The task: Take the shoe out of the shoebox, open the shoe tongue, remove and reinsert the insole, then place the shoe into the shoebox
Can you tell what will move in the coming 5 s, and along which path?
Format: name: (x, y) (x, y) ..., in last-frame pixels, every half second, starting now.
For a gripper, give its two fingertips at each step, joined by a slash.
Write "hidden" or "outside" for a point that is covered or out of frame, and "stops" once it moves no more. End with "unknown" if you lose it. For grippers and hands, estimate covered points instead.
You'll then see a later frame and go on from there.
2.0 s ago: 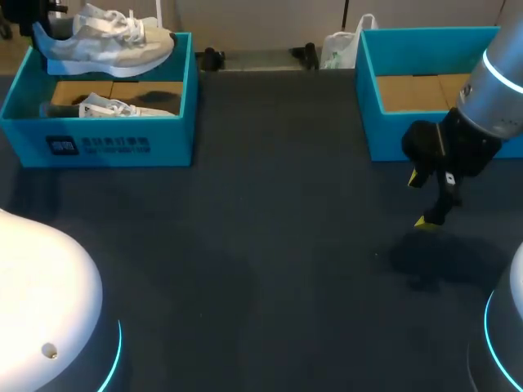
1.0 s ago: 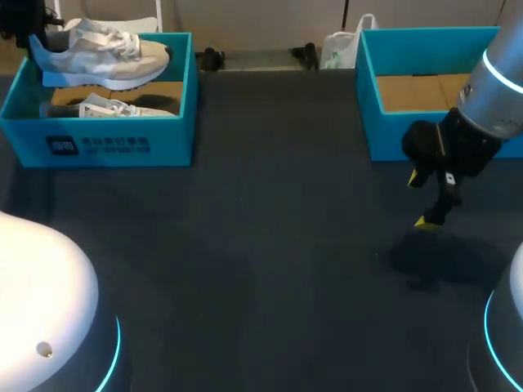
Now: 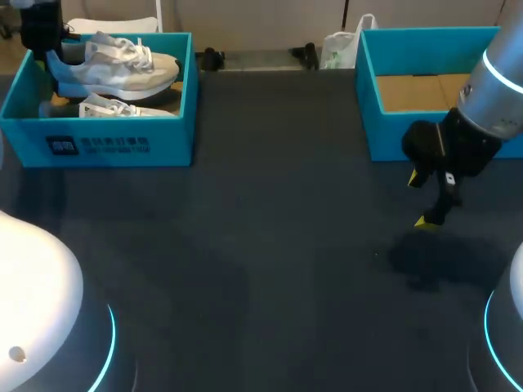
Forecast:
beige and white sneaker: (116, 70) (120, 77) (122, 80) stops
robot's left gripper: (53, 70)/(47, 69) (59, 78)/(52, 77) (65, 80)/(59, 79) (71, 84)/(65, 83) (80, 84)/(60, 81) (81, 68)/(46, 64) (70, 75)/(32, 71) (59, 89)/(20, 86) (57, 108)/(18, 106) (64, 118)/(30, 116) (64, 125)/(36, 124)

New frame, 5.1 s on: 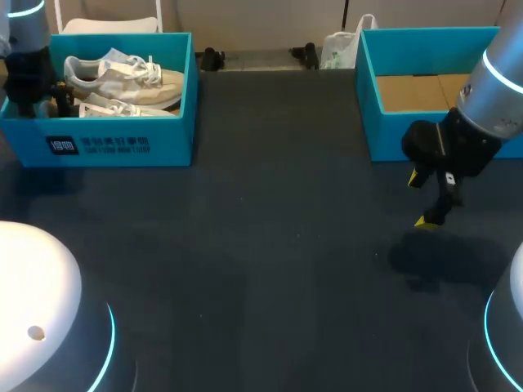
white sneaker with black logo: (110, 122) (111, 122) (112, 121) (110, 117) (103, 108) (98, 97) (96, 86) (97, 72) (95, 53) (116, 75) (164, 138)
robot's left gripper: (63, 127)/(36, 125) (63, 133)/(37, 132) (52, 133)/(44, 133) (50, 130)/(42, 129) (42, 116)/(34, 116) (36, 98)/(29, 98) (34, 95)/(27, 95) (28, 75)/(20, 74) (16, 54)/(8, 53) (40, 75)/(31, 74) (84, 140)/(75, 139)

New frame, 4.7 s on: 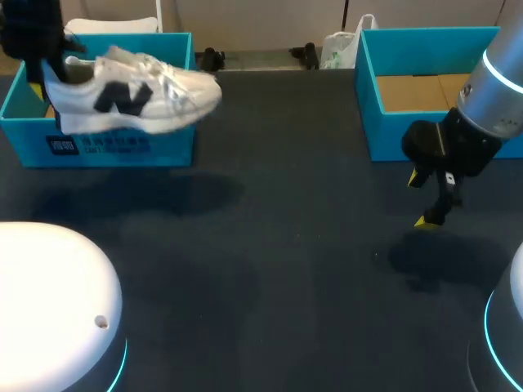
white sneaker with black logo: (131, 94) (186, 167) (206, 189) (251, 239) (271, 250) (298, 256) (318, 264) (320, 271) stops
robot's left gripper: (54, 97)/(45, 96) (104, 166)/(96, 165) (122, 180)/(114, 178) (167, 217)/(159, 214) (187, 227)/(179, 225) (219, 239)/(212, 237) (240, 246)/(233, 244) (241, 257)/(234, 255) (251, 261)/(235, 258) (264, 245)/(218, 241) (239, 218)/(191, 226)

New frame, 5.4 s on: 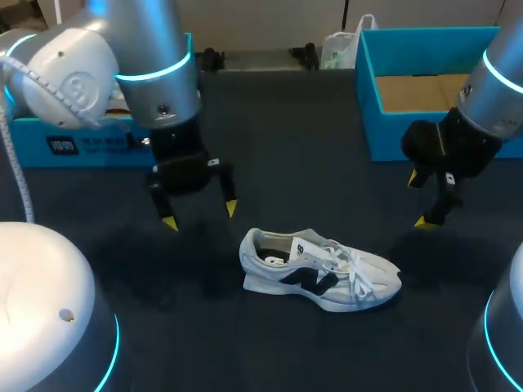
robot's left gripper: (227, 214)/(180, 226) (209, 218)/(169, 244) (200, 220)/(171, 256) (189, 225)/(169, 265) (183, 225)/(167, 265) (183, 230)/(172, 269) (202, 238)/(197, 275) (217, 240)/(216, 276) (231, 243)/(229, 280) (243, 240)/(237, 275) (257, 241)/(246, 275)

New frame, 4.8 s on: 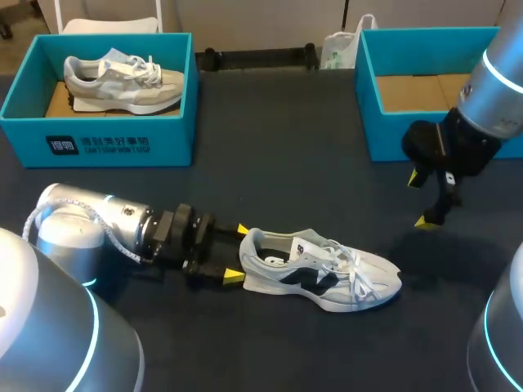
white sneaker with black logo: (320, 271) (320, 271) (320, 271) (320, 271) (308, 260) (298, 256) stops
robot's left gripper: (253, 241)/(244, 275) (263, 244)/(251, 278) (273, 248)/(263, 282) (282, 251)/(274, 284) (268, 245)/(265, 278) (258, 244)/(257, 276) stops
robot's right gripper: (421, 227)/(414, 190) (421, 227)/(414, 190) (421, 227)/(414, 190) (421, 227)/(414, 190) (421, 227)/(414, 190) (420, 227)/(414, 190) (421, 227)/(414, 190) (385, 226)/(395, 191) (355, 225)/(382, 196) (310, 217)/(355, 201) (289, 219)/(336, 204)

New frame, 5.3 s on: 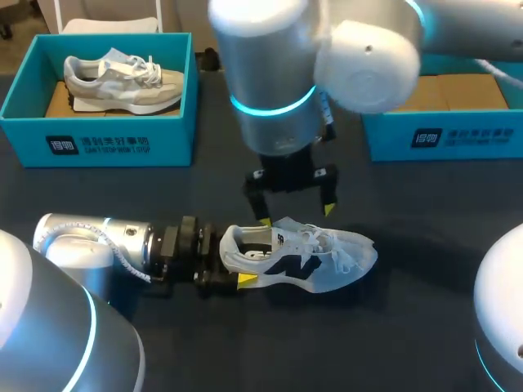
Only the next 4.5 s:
robot's right gripper: (273, 225)/(322, 214) (253, 239)/(301, 227) (251, 243)/(298, 229) (256, 244)/(301, 229) (261, 247)/(305, 232) (265, 248)/(309, 234) (269, 249)/(311, 235) (274, 248)/(317, 236) (281, 248)/(319, 238) (296, 243)/(304, 240)

